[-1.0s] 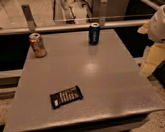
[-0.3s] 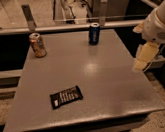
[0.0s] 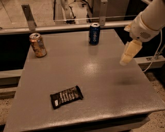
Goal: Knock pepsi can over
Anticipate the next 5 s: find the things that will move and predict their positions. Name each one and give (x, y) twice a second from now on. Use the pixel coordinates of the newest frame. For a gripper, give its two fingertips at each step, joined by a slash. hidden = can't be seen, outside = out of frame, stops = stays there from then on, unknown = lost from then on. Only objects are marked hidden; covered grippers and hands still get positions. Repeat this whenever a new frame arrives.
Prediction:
blue pepsi can: (94, 34) (94, 34) (94, 34) (94, 34) (94, 34) (94, 34) (93, 34) (93, 34) (95, 34) (96, 40) (95, 46)
robot gripper with yellow fingers: (123, 64)/(125, 29) (111, 54)/(118, 26) (101, 46)/(112, 24) (98, 42)/(111, 23) (94, 39)/(107, 24) (90, 38)/(102, 25) (88, 37)/(94, 29) (87, 37)/(90, 31) (89, 38)/(91, 32) (91, 46)/(92, 39) (91, 54)/(91, 46)

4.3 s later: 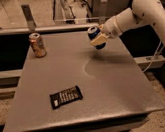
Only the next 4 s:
blue pepsi can: (96, 38) (95, 44) (94, 51) (93, 56) (91, 60) (83, 65) (75, 66) stops
robot gripper with yellow fingers: (91, 43)/(92, 36) (91, 51)/(91, 43) (91, 60)/(90, 50) (91, 66)/(89, 56) (90, 71)/(87, 60) (95, 76)/(83, 54) (98, 79)/(80, 48) (99, 80)/(82, 49) (100, 80)/(84, 48)

